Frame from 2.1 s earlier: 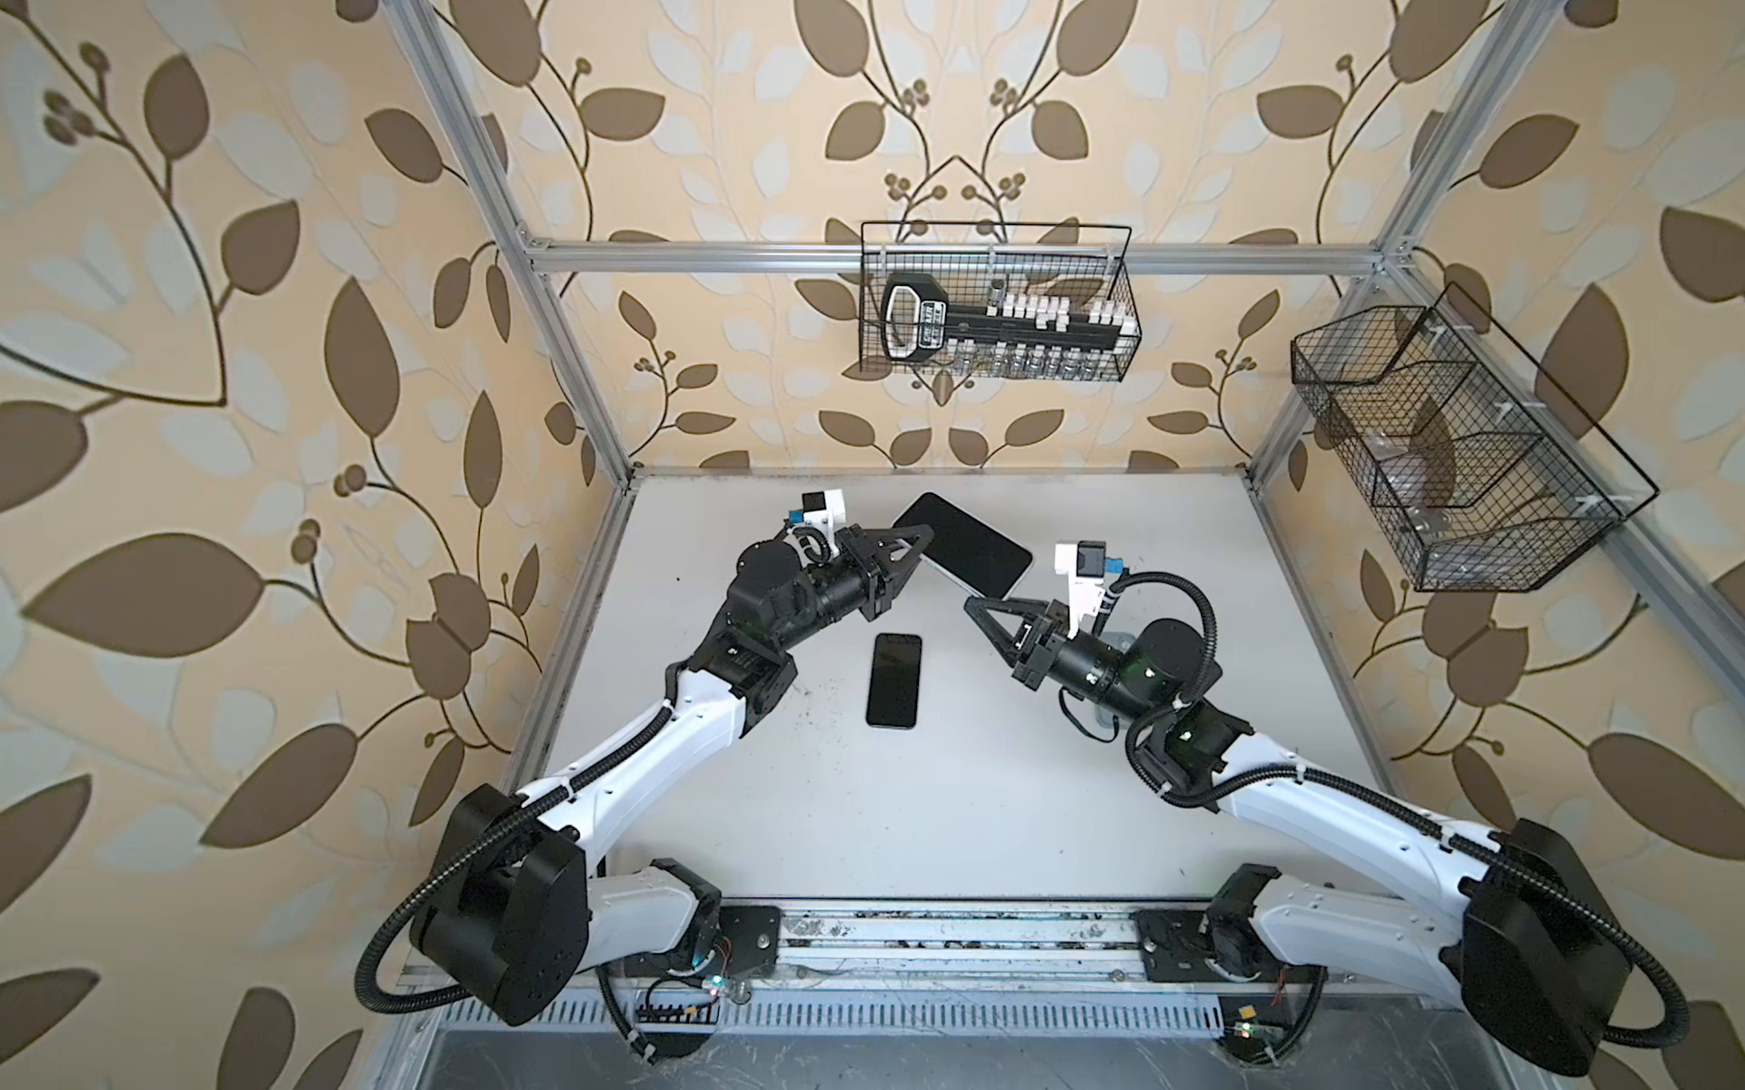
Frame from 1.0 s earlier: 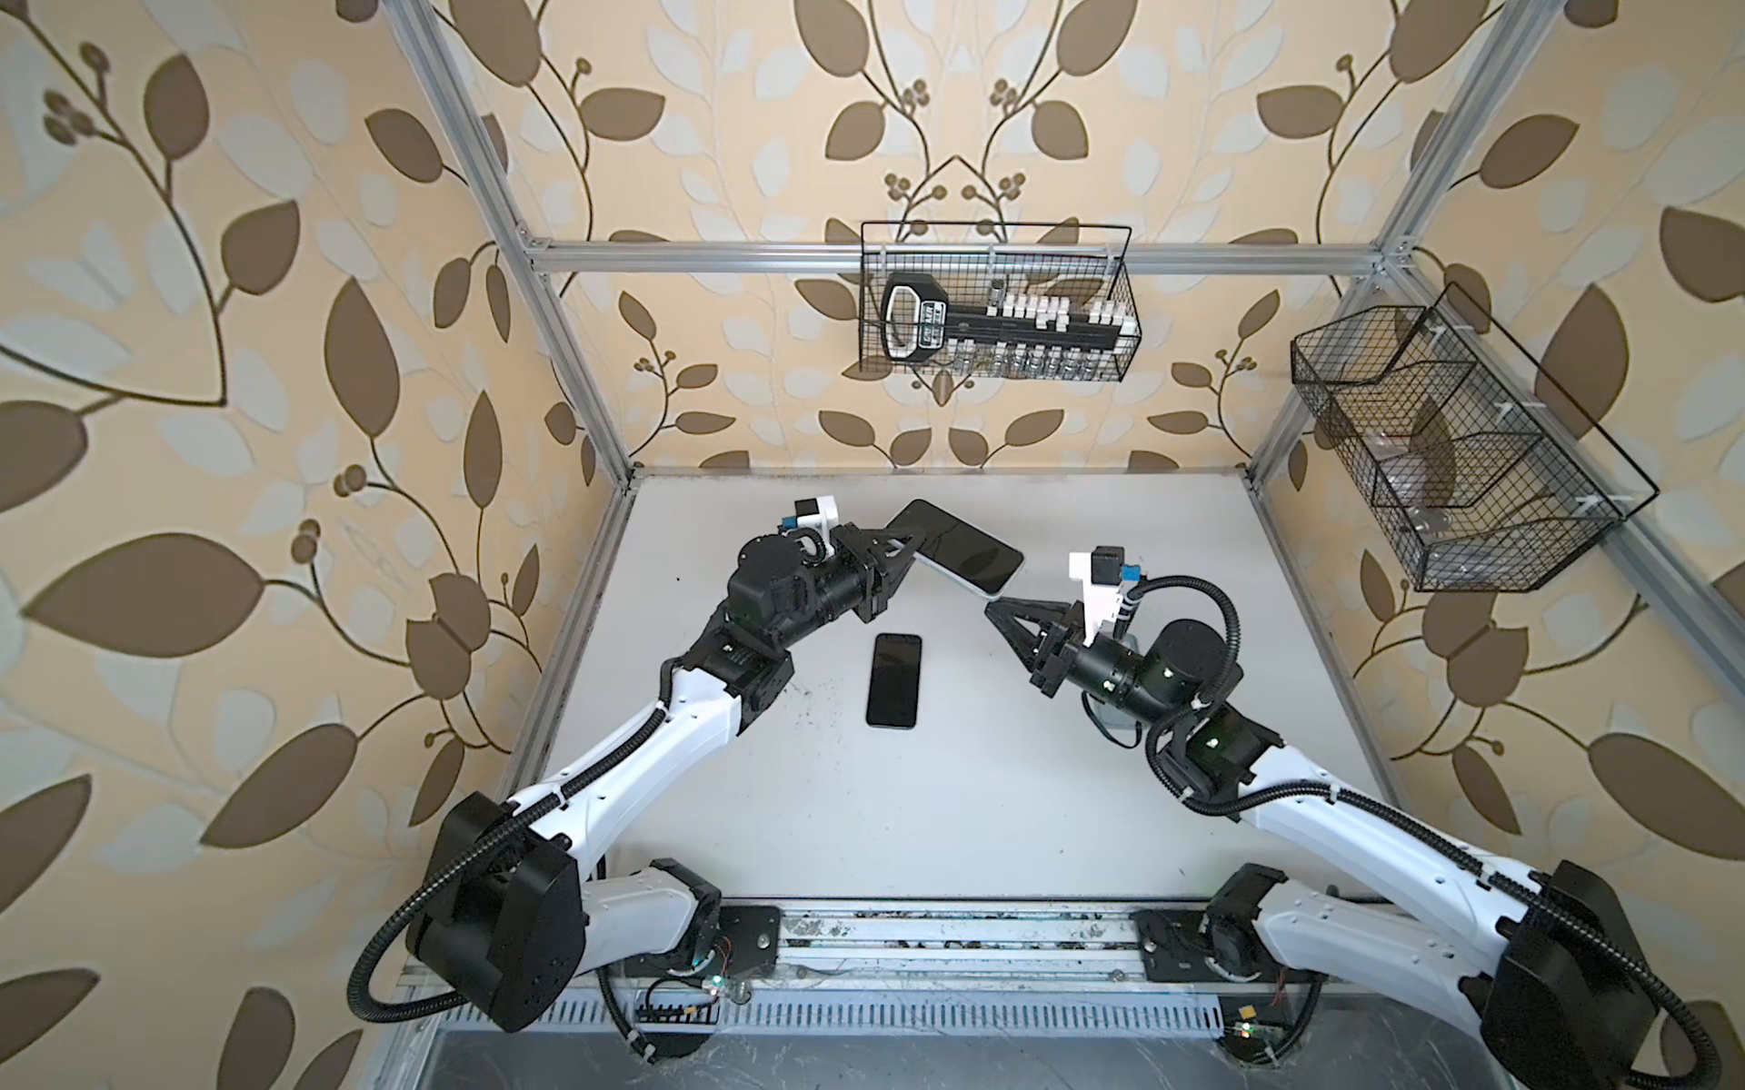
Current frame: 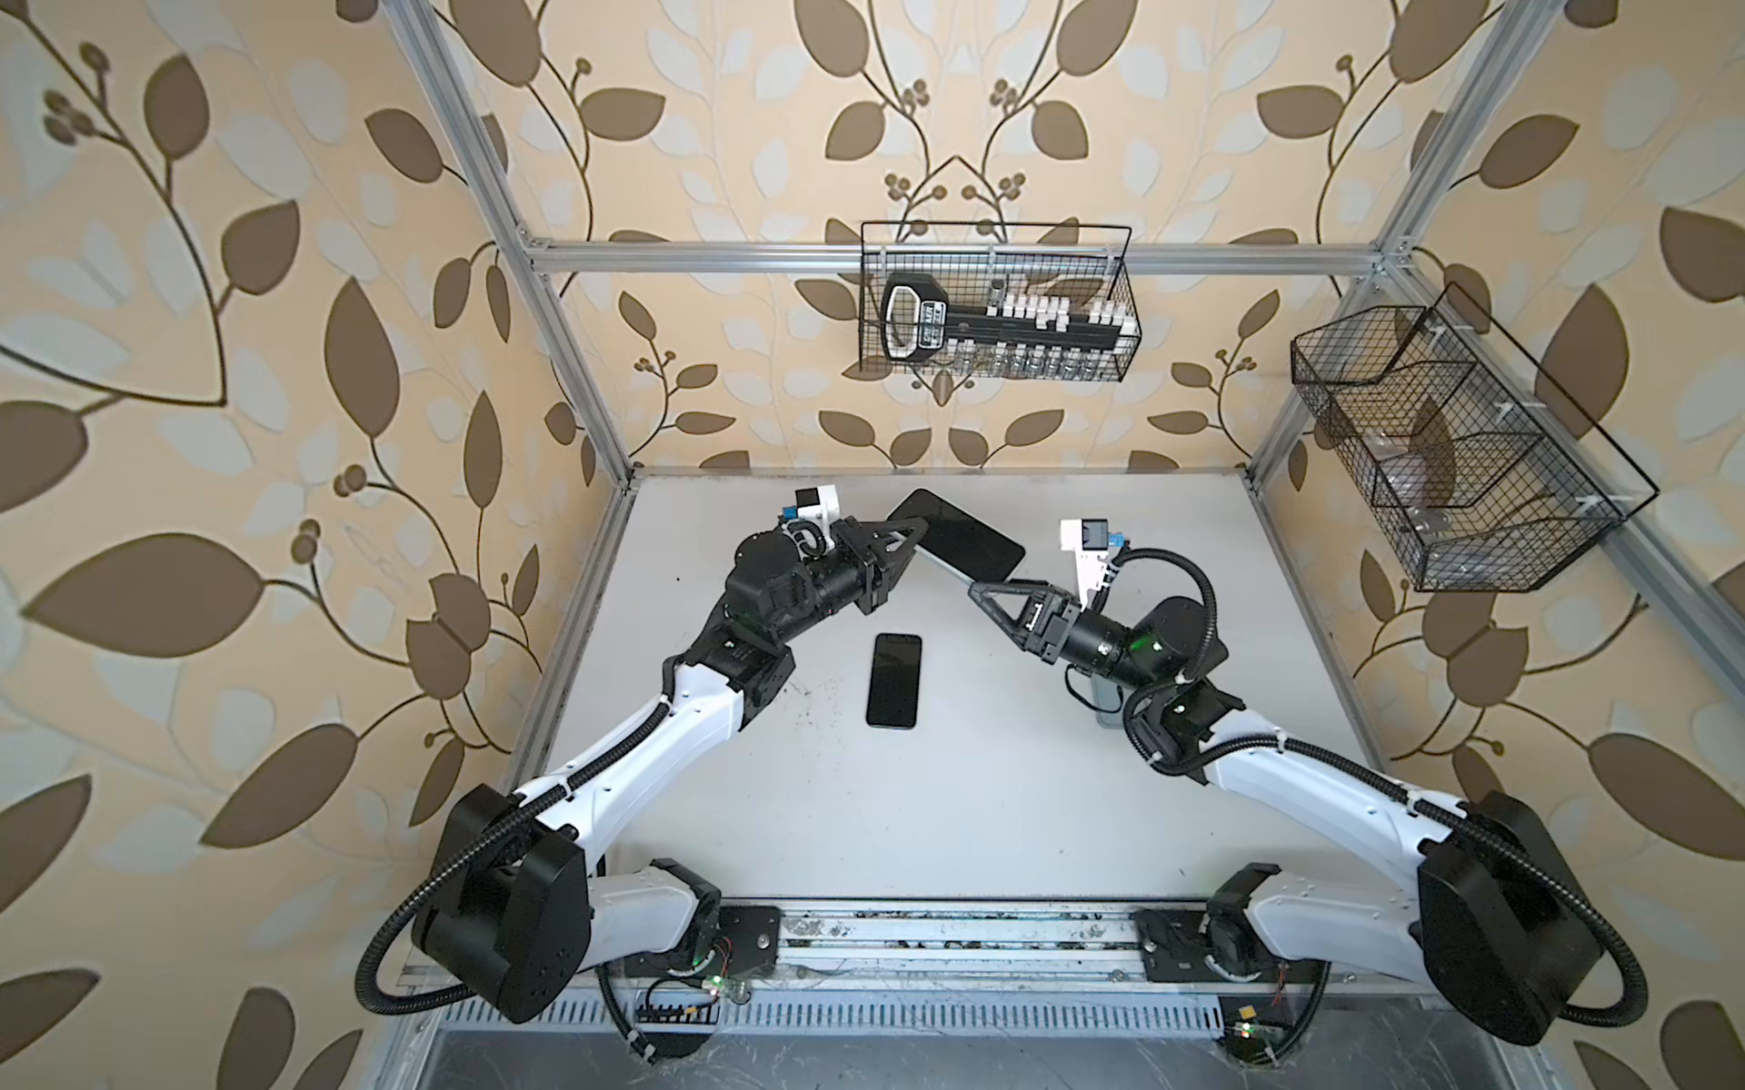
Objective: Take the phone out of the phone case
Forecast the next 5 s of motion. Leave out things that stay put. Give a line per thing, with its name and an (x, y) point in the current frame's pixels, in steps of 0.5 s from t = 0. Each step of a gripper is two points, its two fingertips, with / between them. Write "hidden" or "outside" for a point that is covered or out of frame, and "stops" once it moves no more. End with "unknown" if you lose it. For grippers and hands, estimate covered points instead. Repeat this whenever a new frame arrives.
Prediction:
black smartphone: (957, 537) (957, 534) (959, 532) (958, 541) (965, 549) (970, 553) (973, 558) (978, 563) (981, 568) (973, 557) (961, 541)
light blue phone case: (957, 537) (957, 534) (959, 532) (958, 541) (965, 549) (970, 553) (973, 558) (978, 563) (981, 568) (973, 557) (961, 541)
robot's right gripper: (972, 588)/(974, 583) (963, 580)/(964, 578) (960, 581)/(964, 578) (959, 588)/(964, 583) (967, 602)/(971, 597) (971, 609)/(975, 605) (973, 612)/(979, 606) (977, 617)/(983, 611) (982, 621)/(988, 613) (989, 639)/(998, 627) (1025, 621)/(1041, 605)

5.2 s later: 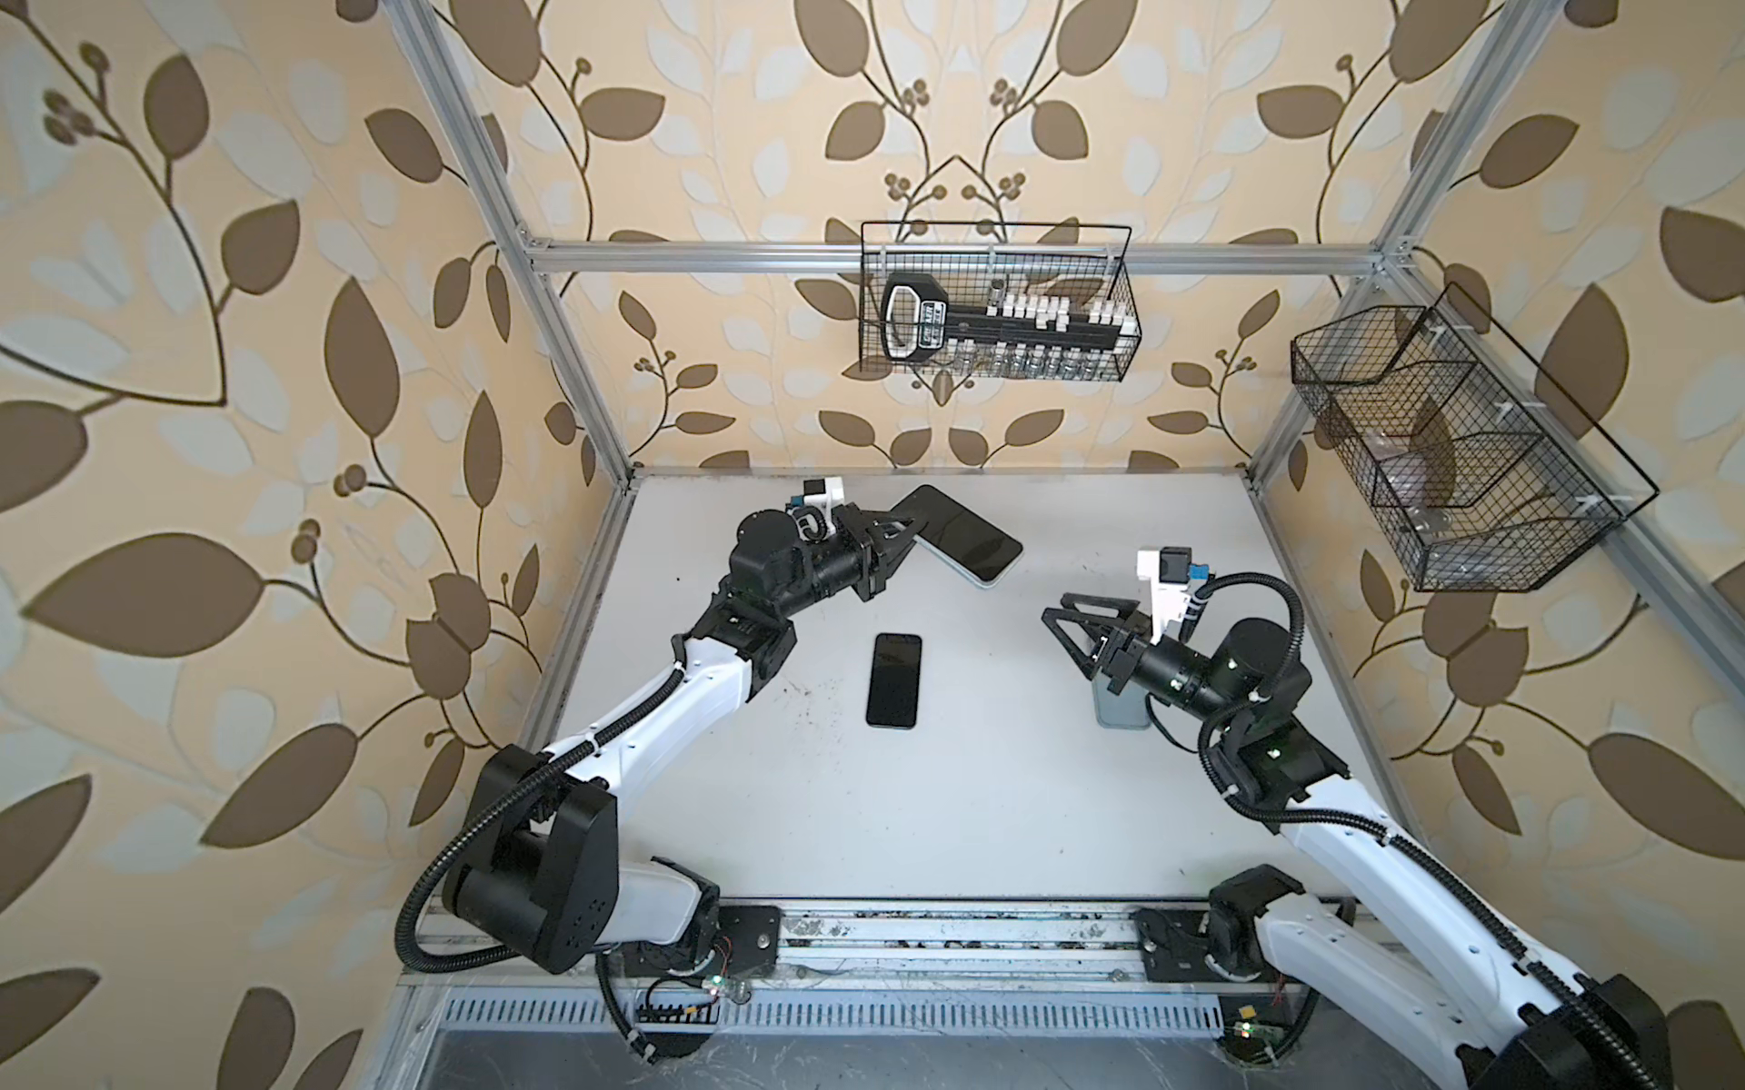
black smartphone: (957, 534) (969, 555) (973, 583) (973, 585) (973, 584) (973, 578) (969, 595) (965, 611) stops
light blue phone case: (957, 534) (969, 555) (973, 583) (973, 585) (973, 584) (973, 578) (969, 595) (965, 611) stops
robot's left gripper: (925, 523)/(925, 517) (941, 527)/(944, 524) (949, 554)/(951, 552) (951, 557)/(954, 556) (949, 553)/(951, 552) (950, 547)/(952, 545) (958, 561)/(960, 561) (954, 577)/(955, 578) stops
robot's right gripper: (1045, 614)/(1062, 601) (1071, 596)/(1085, 588) (1045, 607)/(1051, 601) (1026, 621)/(1028, 614) (1026, 620)/(1025, 613) (1036, 594)/(1038, 588) (1018, 645)/(1020, 634) (1007, 686)/(1003, 669) stops

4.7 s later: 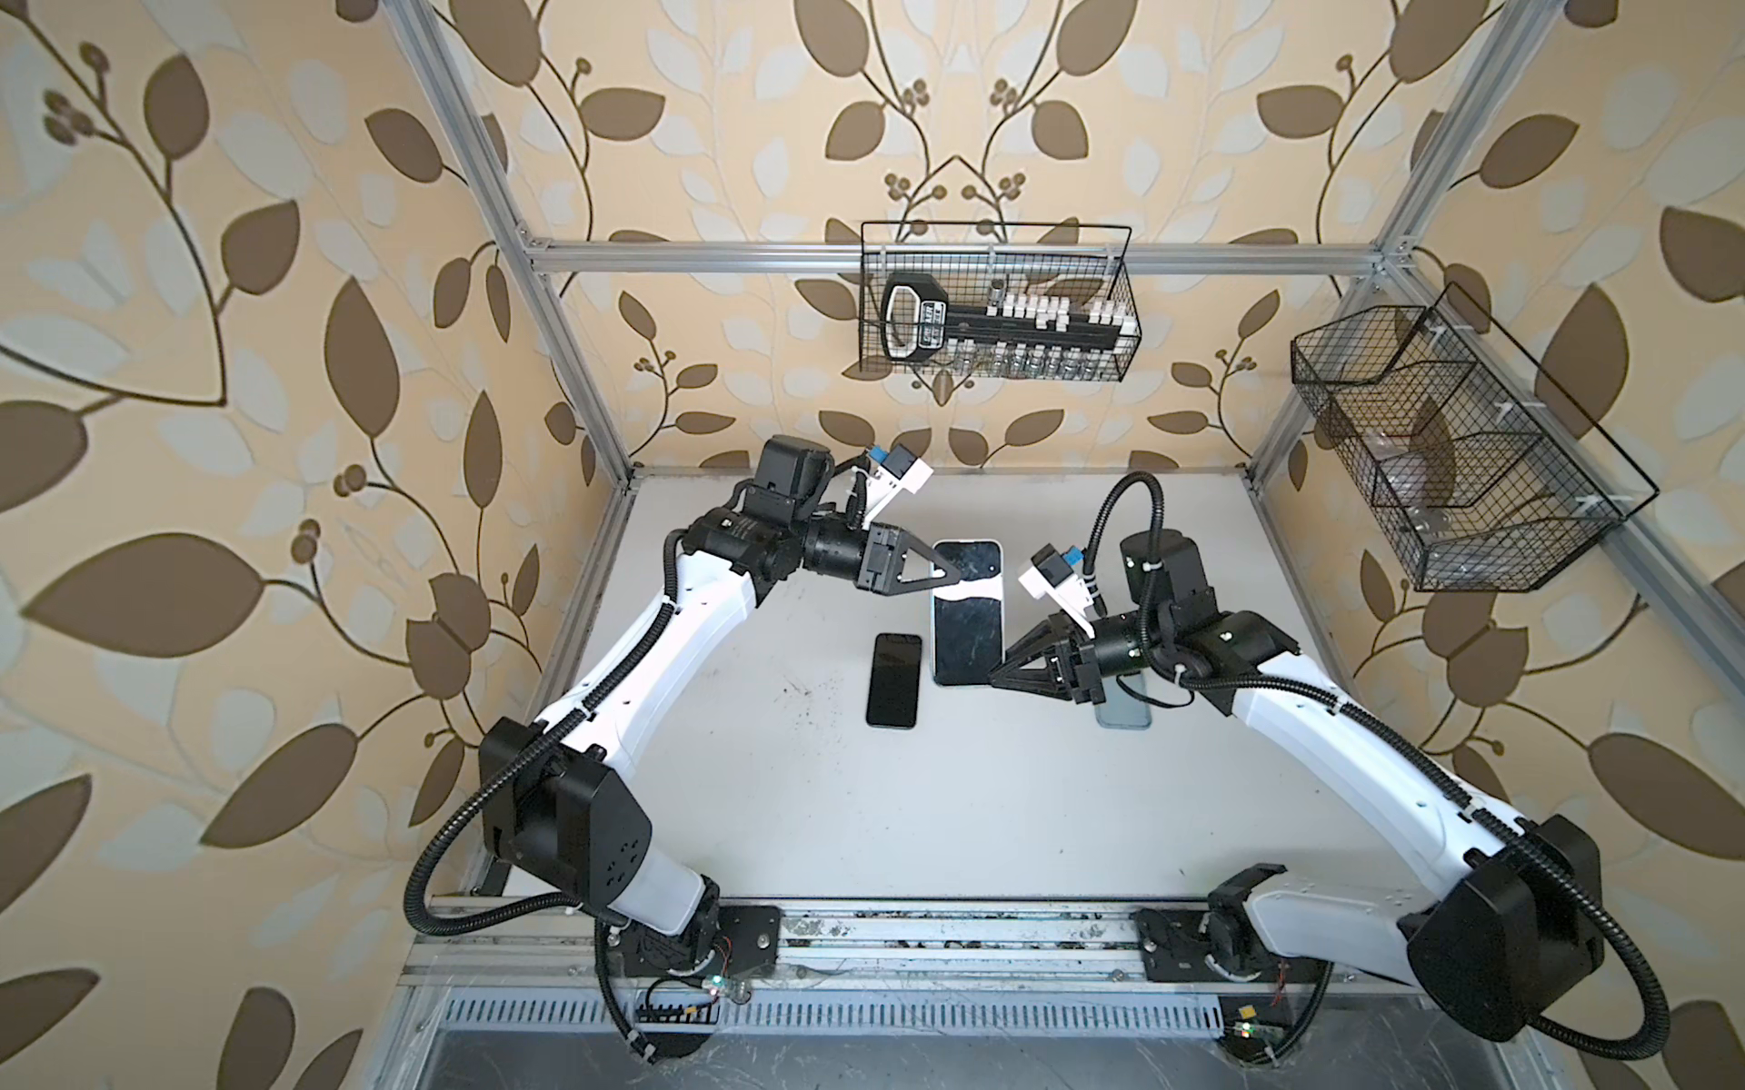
black smartphone: (968, 613) (968, 616) (971, 616) (971, 621) (963, 624) (954, 613) (957, 595) (947, 576) (924, 566) (919, 549) (919, 538)
light blue phone case: (968, 613) (968, 616) (971, 616) (971, 621) (963, 624) (954, 613) (957, 595) (947, 576) (924, 566) (919, 549) (919, 541)
robot's left gripper: (956, 576)/(958, 576) (956, 577)/(958, 577) (959, 575)/(960, 576) (966, 576)/(966, 575) (968, 574)/(968, 572) (964, 567)/(965, 564) (963, 555)/(965, 553) (938, 517)/(941, 515) (896, 525)/(898, 521) (884, 514)/(885, 509) (885, 511)/(885, 506)
robot's right gripper: (992, 679)/(990, 671) (997, 684)/(994, 675) (1000, 685)/(998, 682) (996, 700)/(994, 695) (980, 704)/(978, 699) (967, 694)/(966, 687) (990, 703)/(985, 676) (1008, 694)/(1004, 658) (979, 650)/(983, 634) (958, 626)/(958, 617) (960, 607)/(959, 602)

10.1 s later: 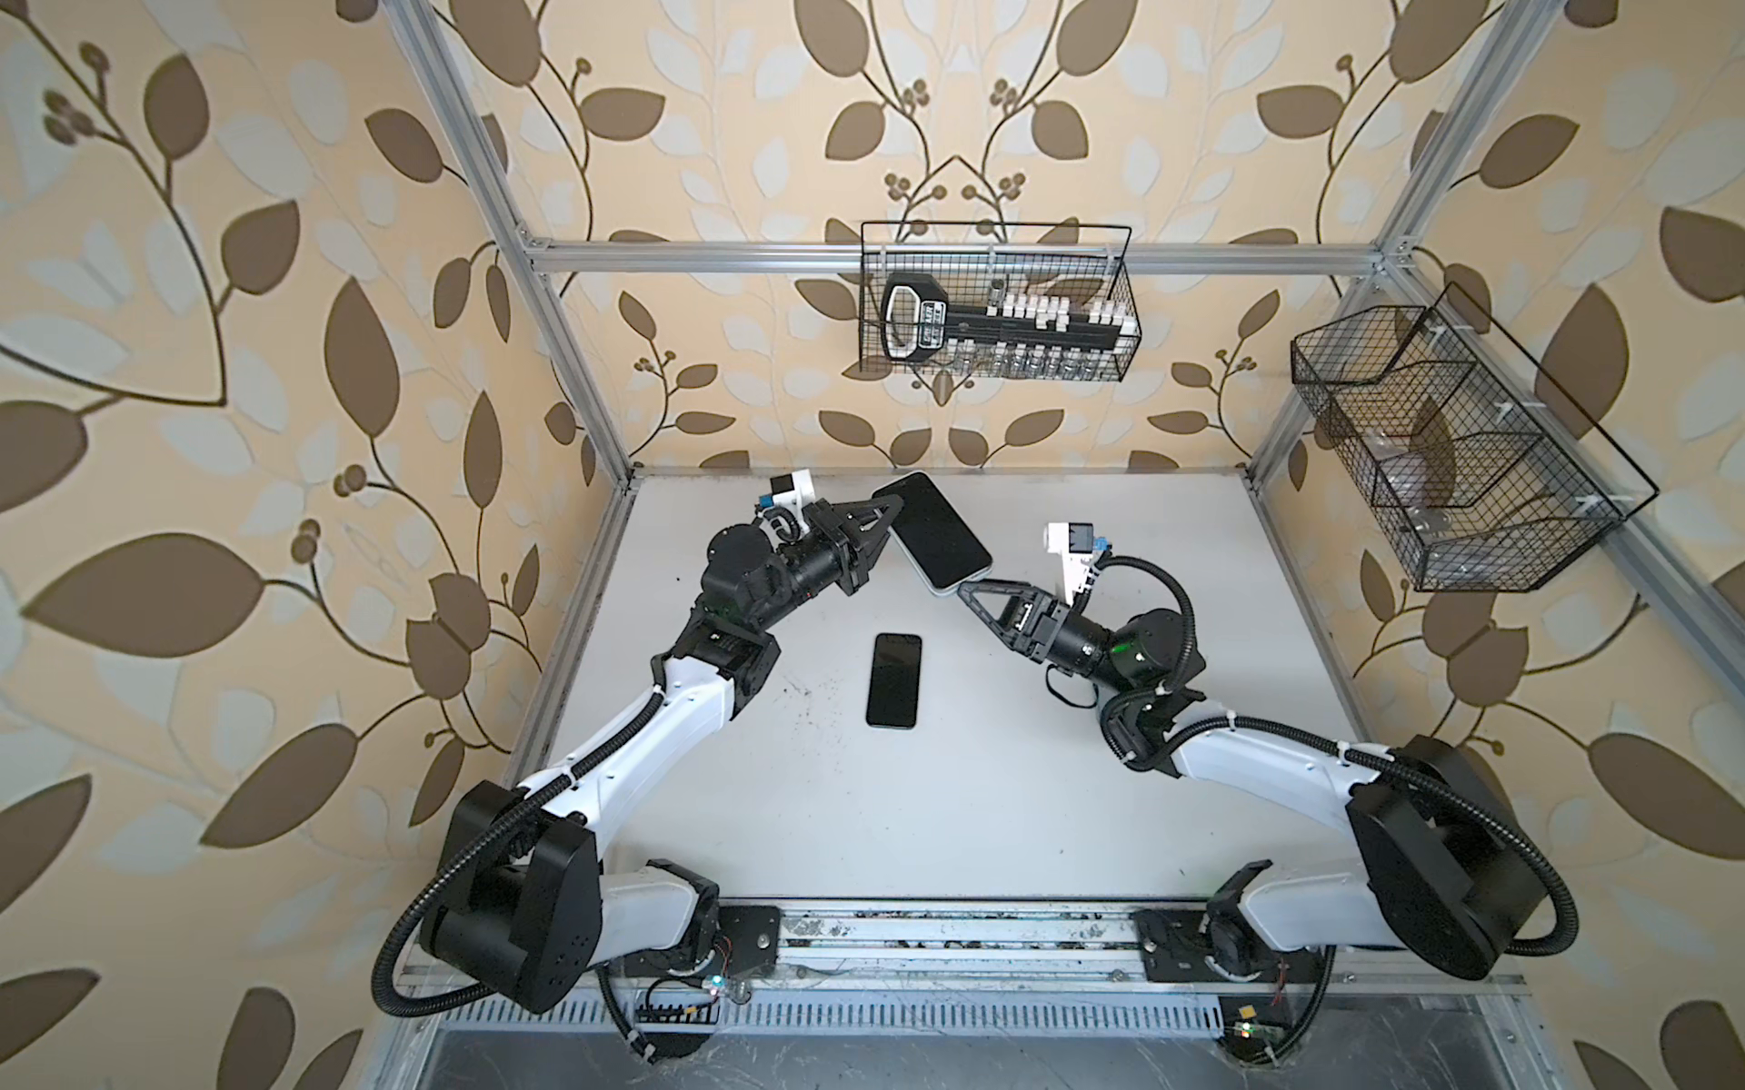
black smartphone: (933, 531) (930, 526) (930, 523) (940, 535) (954, 548) (966, 554) (967, 545) (965, 546) (963, 552) (971, 556) (979, 553)
light blue phone case: (933, 534) (930, 529) (930, 529) (940, 540) (954, 554) (966, 559) (967, 548) (965, 549) (963, 557) (971, 559) (979, 556)
robot's left gripper: (900, 506)/(900, 501) (900, 503)/(899, 498) (898, 502)/(897, 496) (907, 510)/(907, 504) (929, 525)/(929, 520) (939, 526)/(939, 521) (939, 514)/(939, 509) (938, 519)/(938, 515) (935, 532)/(938, 514) (934, 542)/(939, 513) (924, 563)/(937, 523)
robot's right gripper: (961, 587)/(958, 584) (960, 585)/(958, 581) (960, 582)/(957, 579) (968, 568)/(964, 568) (970, 559)/(966, 562) (982, 572)/(979, 581) (994, 573)/(990, 580) (985, 577)/(982, 583) (982, 583)/(982, 585) (992, 583)/(991, 585) (997, 580)/(996, 583)

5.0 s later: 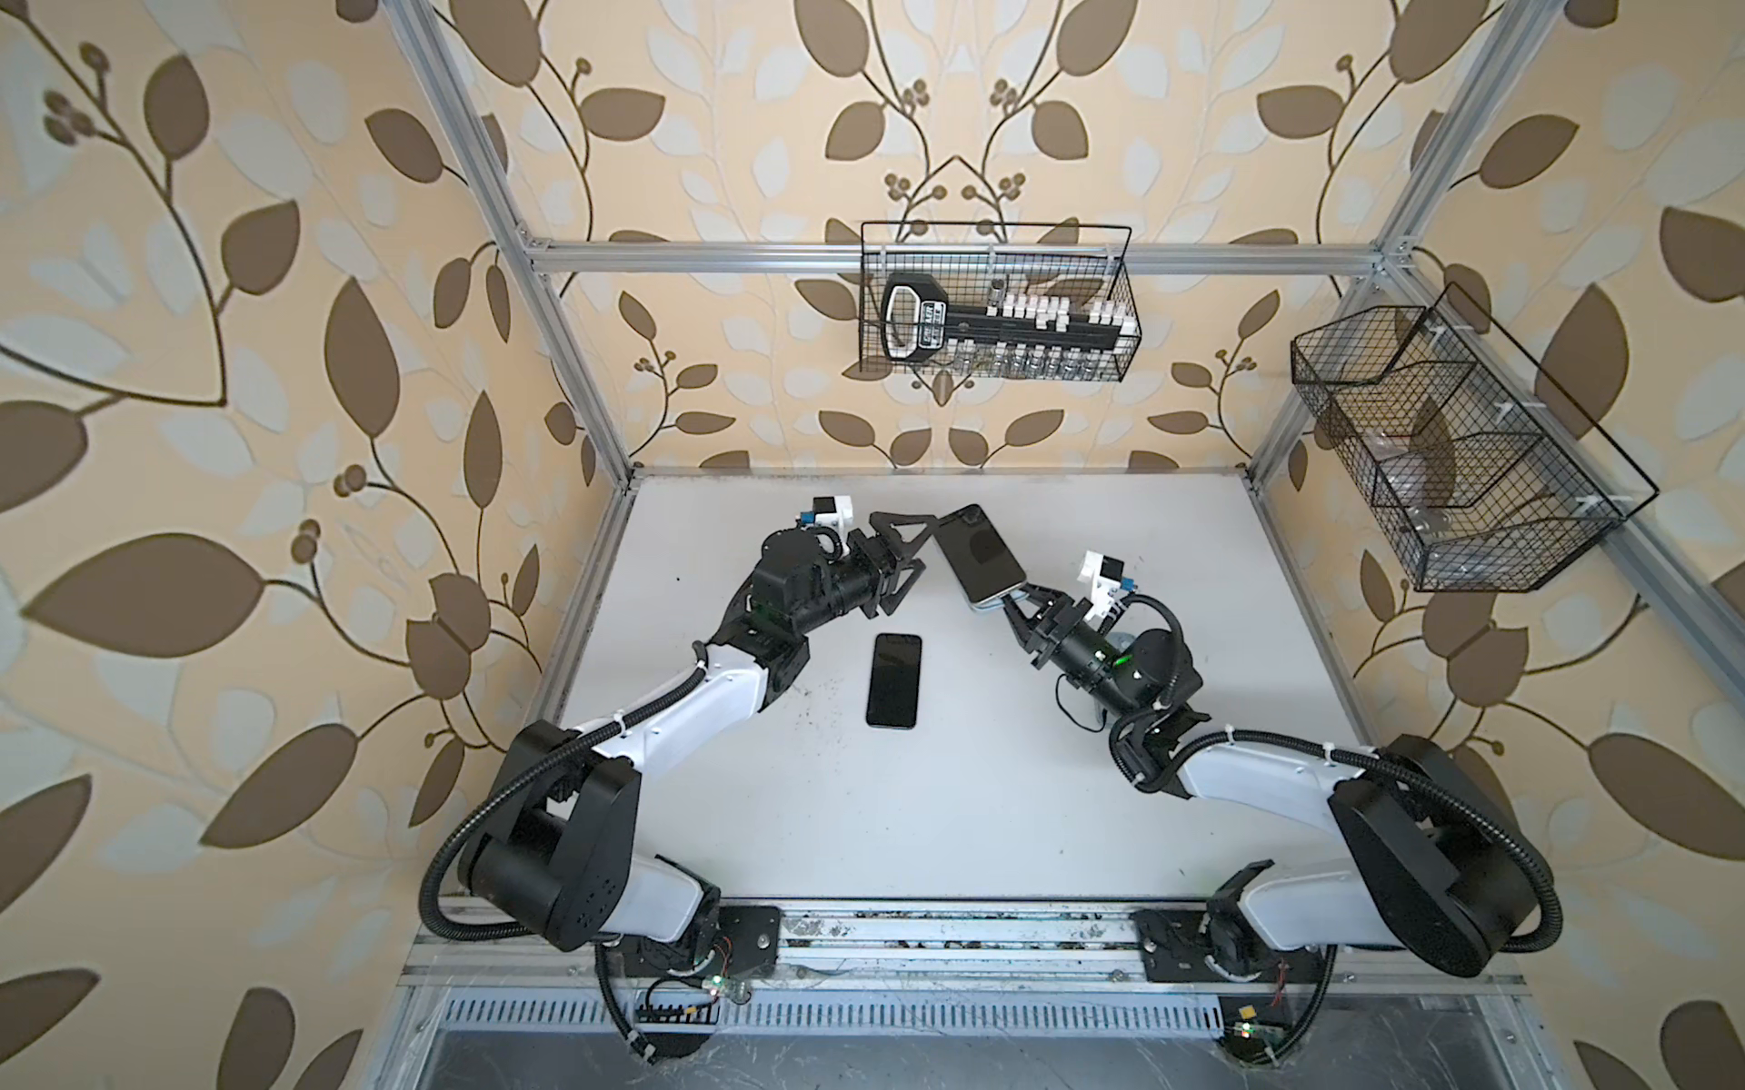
robot's left gripper: (924, 563)/(937, 523) (927, 595)/(938, 537) (951, 625)/(959, 559) (966, 630)/(975, 564) (975, 624)/(982, 559) (975, 623)/(983, 557) (977, 623)/(985, 558) (975, 620)/(984, 555) (971, 614)/(982, 551) stops

